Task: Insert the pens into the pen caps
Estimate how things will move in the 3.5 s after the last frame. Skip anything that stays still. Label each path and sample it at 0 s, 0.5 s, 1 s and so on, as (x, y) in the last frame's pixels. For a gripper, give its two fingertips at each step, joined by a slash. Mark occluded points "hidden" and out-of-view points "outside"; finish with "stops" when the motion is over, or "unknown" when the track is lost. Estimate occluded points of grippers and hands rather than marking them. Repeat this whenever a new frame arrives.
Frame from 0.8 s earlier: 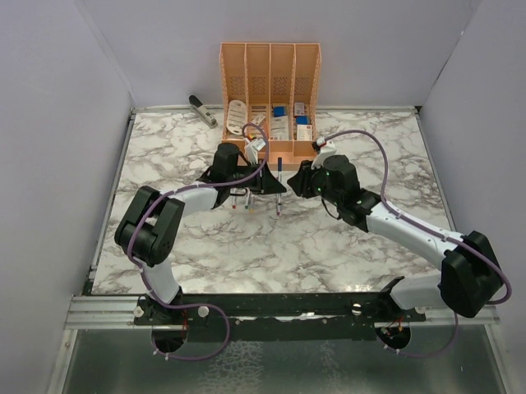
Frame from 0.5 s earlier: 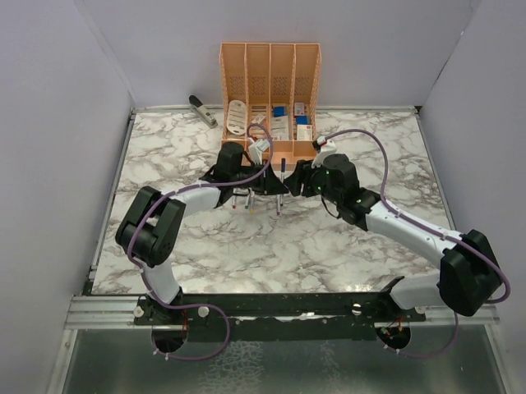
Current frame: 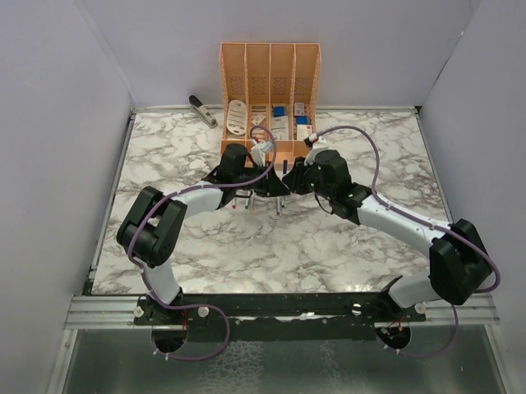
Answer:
white pen with blue cap: (284, 184) (287, 186) (288, 187) (289, 193) (289, 200) (286, 197) stops
robot's left gripper: (289, 192)/(290, 192) (292, 194)/(293, 194) (291, 193)/(294, 194) (279, 198)/(286, 200) (262, 199)/(270, 201) (231, 194)/(253, 197) (204, 189)/(231, 189) (190, 186)/(218, 185)
robot's right gripper: (284, 178)/(287, 177) (283, 178)/(291, 176) (287, 177)/(288, 177) (290, 183)/(291, 183) (286, 190)/(287, 190) (283, 187)/(292, 186) (319, 165)/(330, 166) (371, 169)/(382, 174)

